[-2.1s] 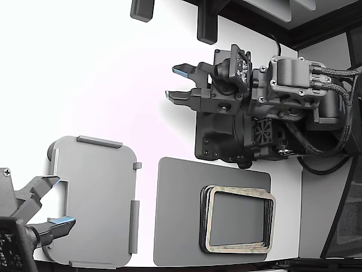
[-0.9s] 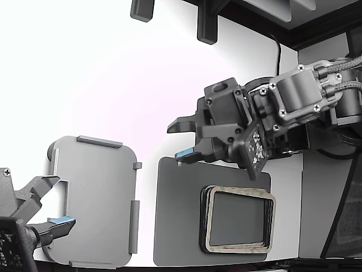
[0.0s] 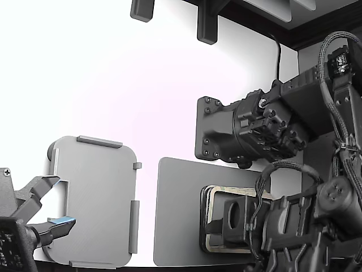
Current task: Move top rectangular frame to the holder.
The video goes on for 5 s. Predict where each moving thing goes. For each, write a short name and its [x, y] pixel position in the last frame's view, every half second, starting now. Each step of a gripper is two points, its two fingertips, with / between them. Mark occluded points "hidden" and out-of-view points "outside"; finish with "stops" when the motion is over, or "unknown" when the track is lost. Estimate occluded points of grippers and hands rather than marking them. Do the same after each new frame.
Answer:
tan rectangular frame: [241, 220] [241, 220] [241, 220] [241, 220] [241, 220] [241, 220] [241, 222] [242, 227] [221, 226] [185, 222] [149, 217]
right gripper: [205, 228]/[223, 236] [205, 232]/[222, 237] [206, 233]/[221, 236] [206, 229]/[219, 232] [206, 225]/[217, 228] [207, 223]/[214, 225] [207, 222]/[211, 224] [210, 223]/[214, 225] [194, 210]/[197, 212] [164, 187]/[166, 190] [134, 164]/[136, 169]

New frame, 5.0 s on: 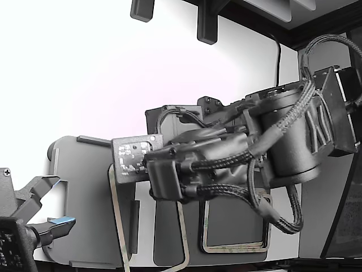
tan rectangular frame: [149, 217] [107, 214] [95, 210] [96, 207] [97, 206] [97, 205] [97, 205] [97, 205] [95, 204] stops
right gripper: [134, 164]/[136, 169] [93, 152]/[94, 156] [83, 146]/[84, 151] [83, 144]/[84, 149] [83, 144]/[84, 148] [83, 143]/[84, 147] [83, 143]/[84, 147] [83, 143]/[84, 147] [82, 140]/[83, 150] [81, 138]/[82, 153] [91, 109]/[87, 127]

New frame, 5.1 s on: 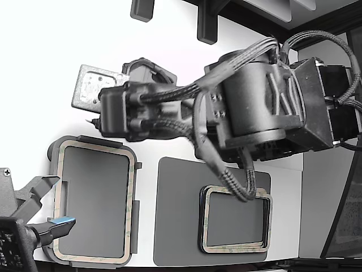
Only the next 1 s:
right gripper: [94, 102]/[88, 121] [141, 59]/[134, 84] [161, 66]/[155, 90]

